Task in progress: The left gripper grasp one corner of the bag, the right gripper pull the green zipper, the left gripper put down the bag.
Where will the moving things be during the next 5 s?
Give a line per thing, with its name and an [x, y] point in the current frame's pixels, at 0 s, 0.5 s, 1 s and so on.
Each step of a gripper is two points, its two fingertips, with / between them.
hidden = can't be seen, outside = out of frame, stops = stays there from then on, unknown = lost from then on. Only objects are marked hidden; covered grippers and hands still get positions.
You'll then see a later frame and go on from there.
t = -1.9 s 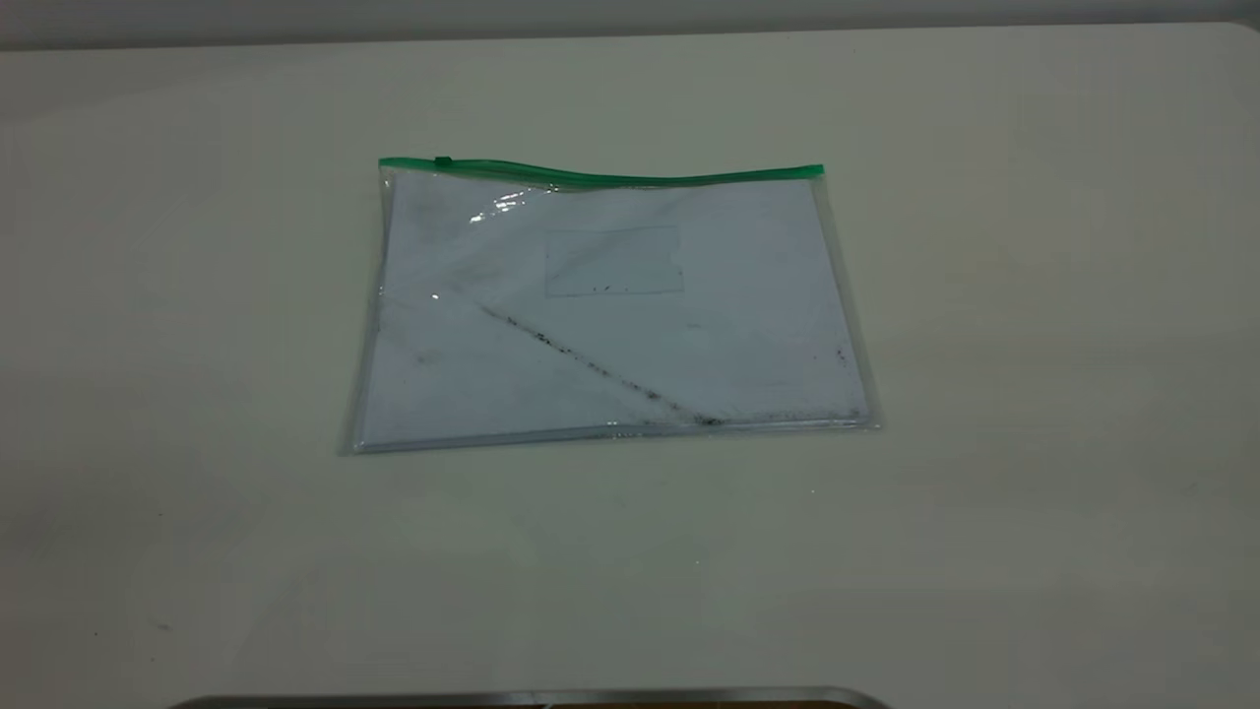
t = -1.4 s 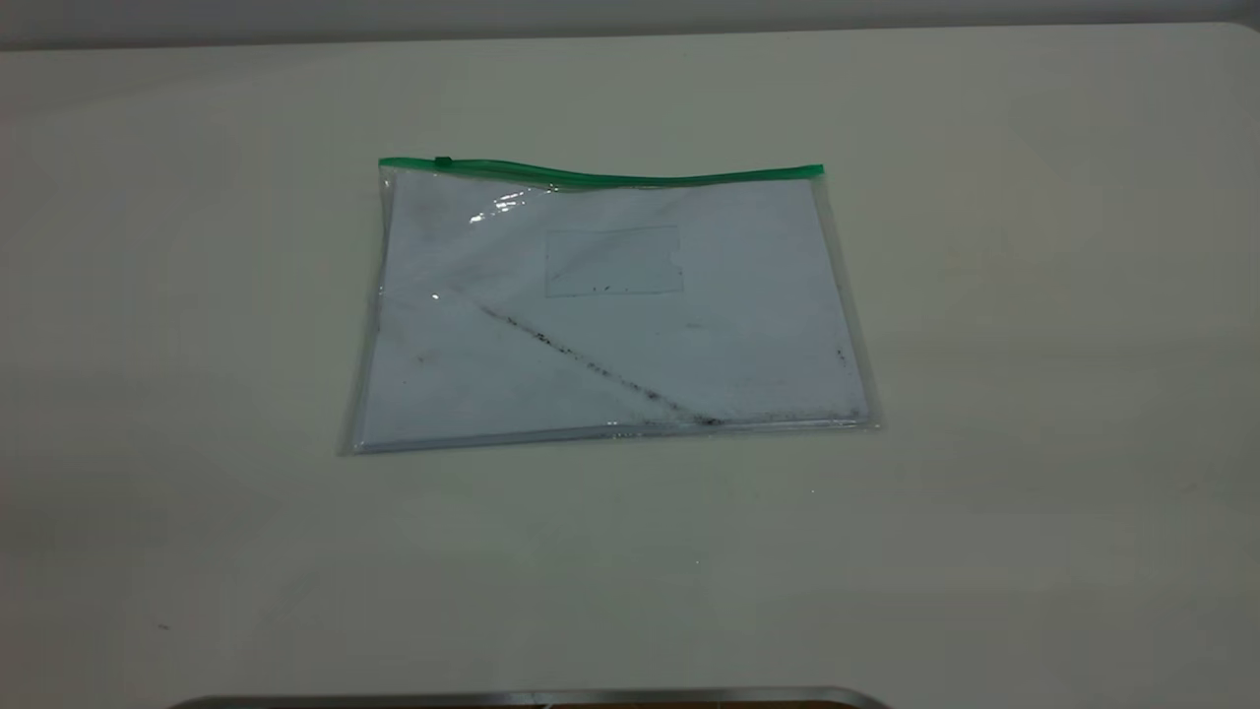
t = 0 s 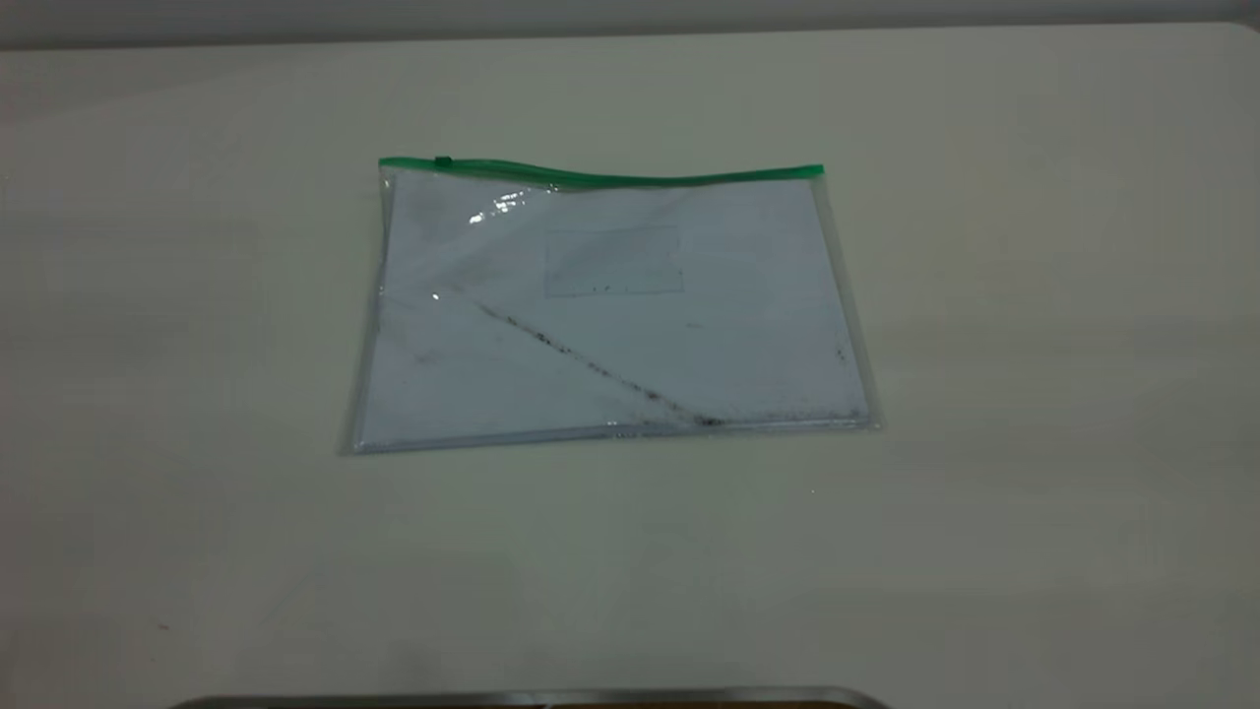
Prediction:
clear document bag with green zipper: [610, 305] [610, 305] [610, 305] [610, 305] [610, 305] [610, 305] [610, 302] [617, 307] [651, 365] [685, 424] [727, 445]
robot's left gripper: outside outside [26, 54]/[125, 42] [235, 122]/[299, 117] [331, 182]/[381, 177] [373, 212]/[420, 203] [422, 218]/[459, 205] [464, 175]/[466, 176] [521, 190]/[520, 194] [641, 225]/[638, 230] [711, 209]/[709, 214]
robot's right gripper: outside outside outside outside outside outside outside outside outside [921, 153]/[982, 124] [768, 187]/[819, 156]

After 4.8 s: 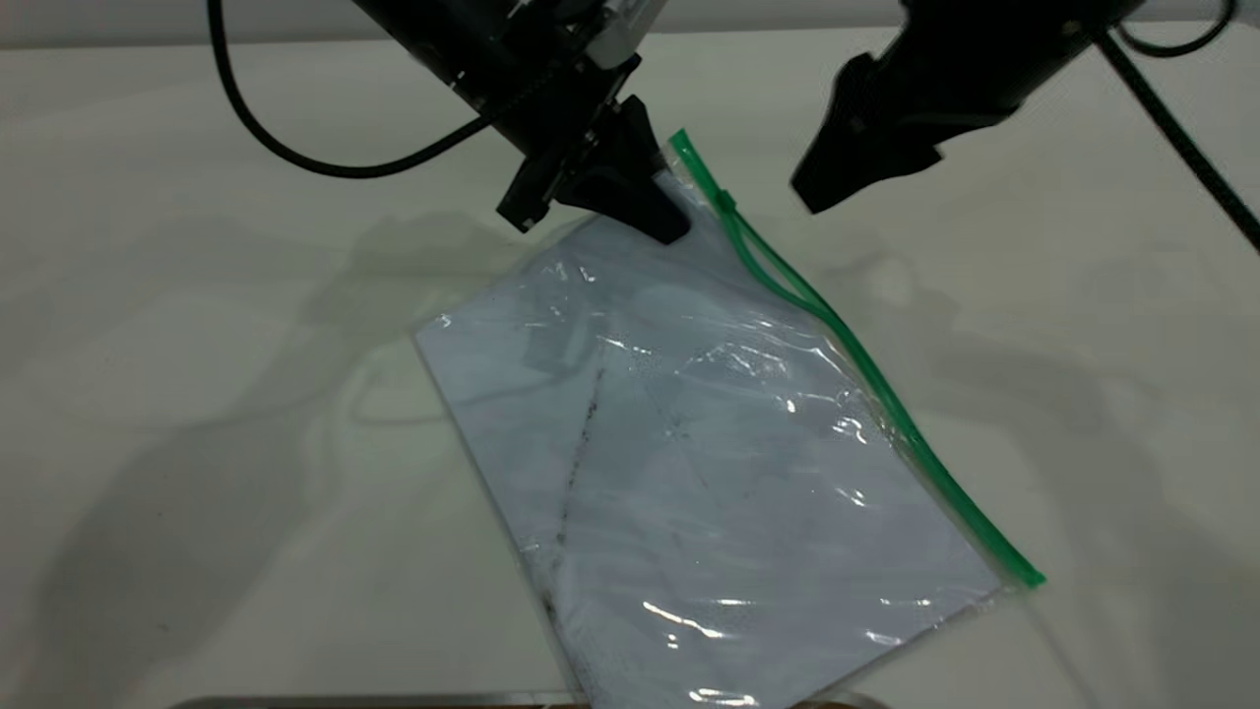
clear document bag with green zipper: [705, 459] [759, 425] [793, 407] [808, 403] [819, 400] [793, 377] [759, 348] [727, 349] [696, 365] [669, 380] [669, 397]
robot's left gripper: [689, 231]/[686, 237] [723, 194]/[721, 200] [742, 178]/[740, 183] [748, 173]/[747, 178] [753, 167]/[751, 172] [733, 150]/[732, 155] [682, 110]/[681, 115] [602, 85]/[601, 89] [558, 145]/[557, 149] [539, 136]/[540, 155] outside/[489, 10]
robot's right gripper: [804, 196]/[857, 164] [736, 152]/[786, 123] [739, 145]/[789, 116] [756, 135]/[777, 123] [764, 131]/[770, 128] [771, 144]/[775, 143] [815, 173]/[818, 171] [928, 238]/[931, 236] [1024, 312]/[1027, 310] [1018, 301]/[1042, 289] [1000, 156]/[1062, 124]

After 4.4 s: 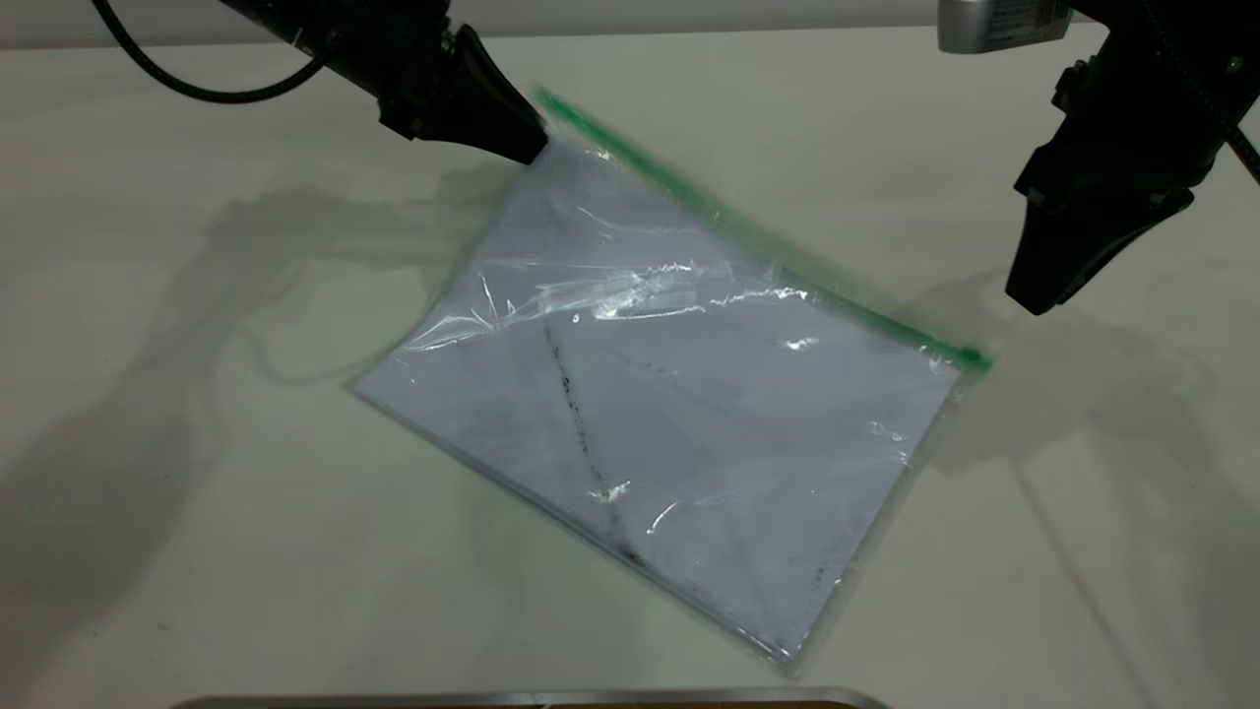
robot's left gripper: [543, 140]/[543, 154] [478, 25]/[505, 54] outside outside outside outside outside outside outside outside outside
robot's right gripper: [1023, 302]/[1040, 294] [997, 208]/[1057, 177] outside outside outside outside outside outside stops

